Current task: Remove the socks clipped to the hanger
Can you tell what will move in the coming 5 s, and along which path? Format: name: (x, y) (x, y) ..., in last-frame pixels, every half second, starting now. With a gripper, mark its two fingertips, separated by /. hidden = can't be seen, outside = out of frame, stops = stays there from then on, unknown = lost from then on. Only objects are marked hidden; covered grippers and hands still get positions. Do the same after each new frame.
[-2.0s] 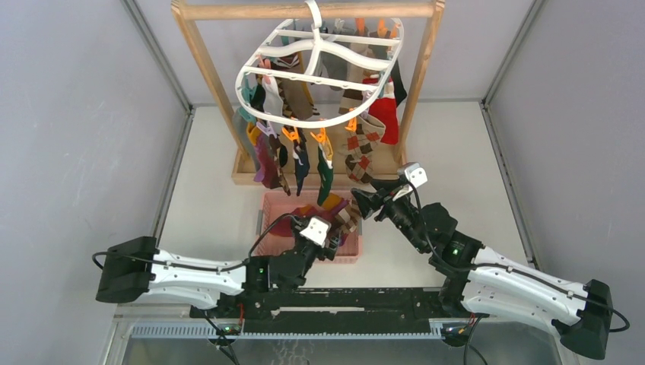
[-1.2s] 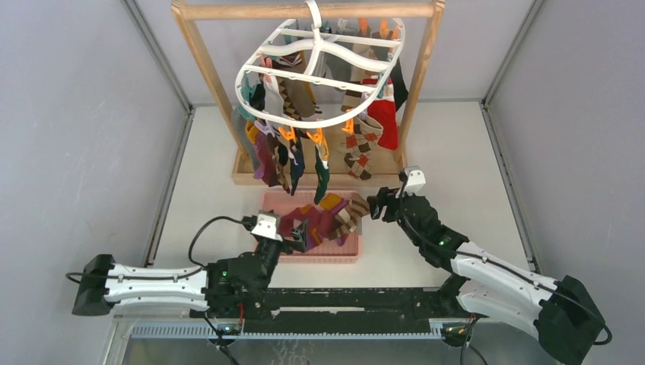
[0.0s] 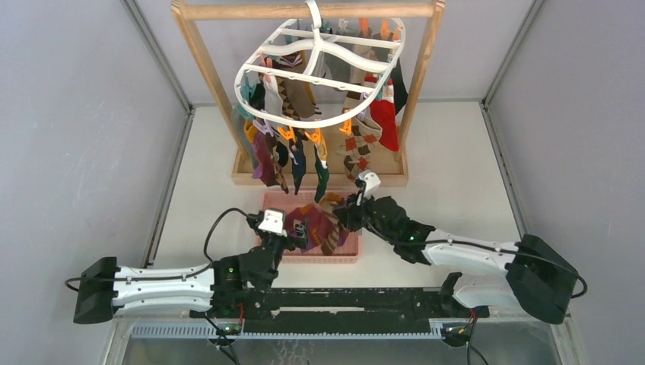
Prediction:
navy sock with white patch: (296, 163) (294, 163) (296, 163) (295, 163) (297, 163) (298, 162) (296, 164) (300, 168) (303, 172) stops
robot's left gripper: (275, 209)/(306, 216) (273, 209)/(303, 214) (263, 210)/(293, 212) (252, 211)/(281, 209) (253, 210)/(282, 207) (254, 209)/(283, 208) (257, 209)/(285, 208) (271, 206)/(298, 211) (278, 205)/(305, 212) (284, 204)/(309, 216) (291, 206)/(315, 220)
robot's right gripper: (334, 210)/(336, 208) (322, 223)/(338, 213) (314, 230)/(329, 216) (291, 217)/(308, 202) (285, 190)/(306, 178) (282, 187)/(299, 178) (292, 186)/(295, 184) (300, 192)/(301, 191) (303, 198)/(303, 198) (306, 198)/(306, 198) (306, 202)/(306, 202)

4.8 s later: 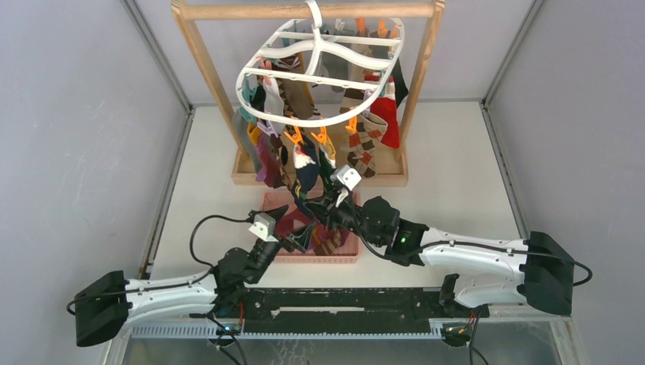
navy sock with white patch: (304, 173) (304, 172) (304, 171) (303, 171) (303, 170) (300, 168) (293, 170) (286, 171) stops
robot's left gripper: (289, 205)/(314, 219) (291, 205)/(316, 220) (295, 201)/(318, 215) (308, 205)/(308, 205) (304, 204)/(304, 204) (300, 201)/(300, 201) (297, 200)/(297, 200) (292, 200)/(292, 200) stops
robot's right gripper: (306, 201)/(306, 201) (306, 205)/(306, 205) (306, 206)/(306, 206) (306, 208)/(307, 207) (309, 210)/(321, 198) (303, 213)/(317, 198) (278, 182)/(298, 164) (265, 150)/(287, 135) (263, 147)/(286, 133) (271, 148)/(294, 136) (279, 133)/(303, 123)

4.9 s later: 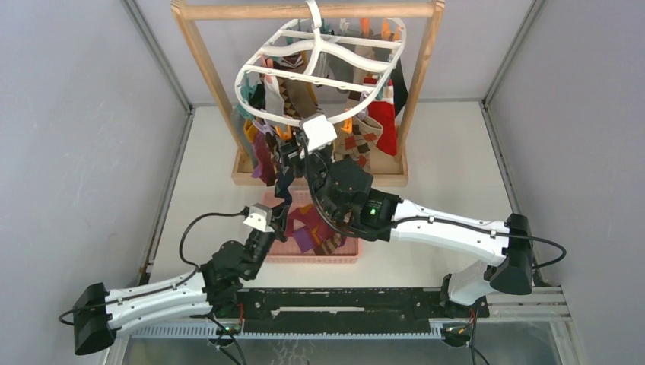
navy sock with white patch: (285, 172) (290, 172) (293, 171) (295, 171) (302, 172) (304, 177) (311, 187) (316, 196) (311, 199) (304, 198) (297, 198)
dark brown argyle sock: (274, 159) (276, 162) (278, 163) (279, 163) (284, 163) (287, 163) (288, 166) (290, 167) (295, 167) (291, 166) (287, 165)
purple sock with yellow cuff: (262, 154) (260, 153) (260, 154) (261, 154) (269, 155) (272, 156) stops
robot's left gripper: (289, 201)/(289, 201) (294, 202)/(294, 202) (296, 201)/(296, 201) (297, 202)/(297, 202) (300, 203)/(300, 203) (302, 204)/(302, 204) (303, 204)/(303, 204) (303, 204)/(303, 204) (299, 203)/(299, 203) (290, 205)/(290, 205) (283, 206)/(283, 206)
robot's right gripper: (279, 137)/(303, 127) (271, 133)/(295, 123) (276, 127)/(290, 121) (281, 124)/(288, 121) (290, 127)/(301, 122) (290, 126)/(310, 118) (291, 127)/(310, 119) (299, 122)/(308, 118) (300, 138)/(323, 128) (324, 159)/(346, 150) (344, 171)/(365, 164)

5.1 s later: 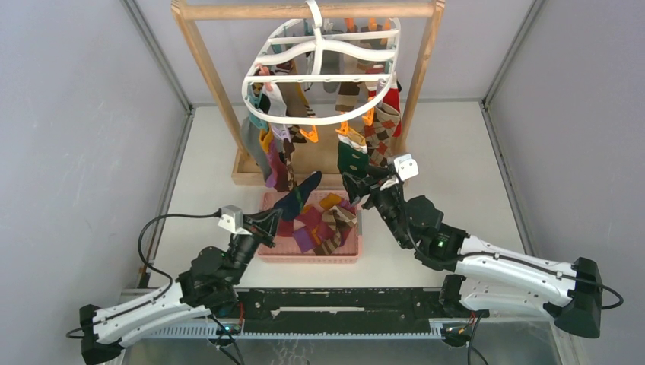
navy sock with white patch: (296, 198) (292, 200) (302, 203) (313, 207) stops
dark brown argyle sock: (286, 164) (285, 163) (283, 163) (281, 162) (283, 162) (282, 163) (281, 164) (284, 163) (291, 163) (319, 158) (362, 145)
purple sock with yellow cuff: (274, 159) (273, 159) (272, 159) (270, 158) (269, 158) (268, 158) (267, 157) (267, 157) (268, 158) (274, 161) (306, 165)
robot's left gripper: (282, 206)/(282, 206) (279, 204)/(279, 204) (284, 204)/(284, 204) (283, 205)/(305, 209) (277, 206)/(305, 211) (269, 212)/(296, 215) stops
robot's right gripper: (345, 172)/(366, 165) (351, 173)/(372, 166) (354, 173)/(375, 167) (349, 182)/(369, 174) (331, 211)/(349, 197) (290, 207)/(310, 192) (274, 179)/(295, 166) (279, 167)/(292, 159) (284, 167)/(284, 167) (326, 152)/(326, 152) (374, 130)/(374, 130)

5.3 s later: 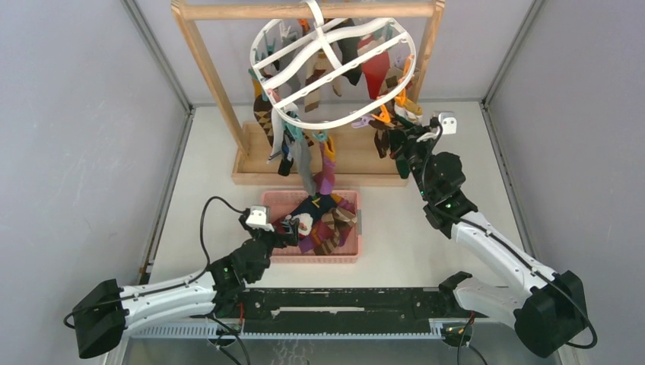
dark brown argyle sock: (383, 138) (384, 140) (384, 146) (377, 154) (367, 155) (362, 158) (355, 160) (349, 159) stops
purple sock with yellow cuff: (326, 166) (343, 163) (352, 161) (348, 162) (342, 165) (338, 167) (331, 168) (323, 166) stops
robot's right gripper: (391, 123)/(391, 123) (398, 122)/(399, 122) (392, 135)/(403, 135) (377, 183)/(390, 181) (359, 218)/(372, 211) (344, 214)/(358, 206) (329, 199)/(342, 191) (320, 192)/(332, 185) (314, 192)/(327, 185) (317, 183)/(317, 183) (323, 180)/(323, 180)

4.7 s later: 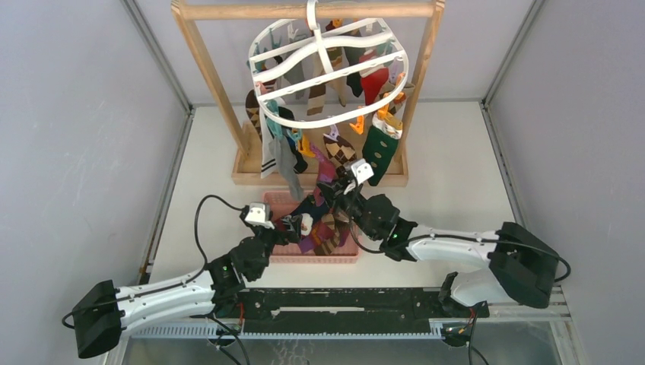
dark brown argyle sock: (343, 158) (345, 163) (342, 164) (337, 164) (337, 164) (337, 164) (337, 165) (338, 165) (343, 158) (355, 149) (359, 157)
purple sock with yellow cuff: (321, 168) (324, 172) (324, 174) (320, 178) (318, 179) (316, 180) (314, 182) (315, 182) (329, 174) (341, 166) (338, 170)
robot's left gripper: (273, 211)/(300, 214) (280, 211)/(306, 217) (287, 213)/(311, 223) (291, 215)/(313, 229) (295, 218)/(316, 232) (298, 220)/(320, 235) (299, 214)/(321, 229) (310, 210)/(310, 210) (326, 196)/(326, 196) (329, 175)/(329, 175) (322, 177)/(322, 177)
robot's right gripper: (319, 181)/(319, 181) (323, 187)/(323, 187) (322, 198)/(322, 198) (315, 202)/(315, 202) (312, 205)/(312, 205) (311, 207)/(311, 207) (309, 212)/(309, 212) (311, 214)/(311, 214) (332, 196)/(333, 195) (350, 184)/(358, 179) (336, 201)/(348, 190)

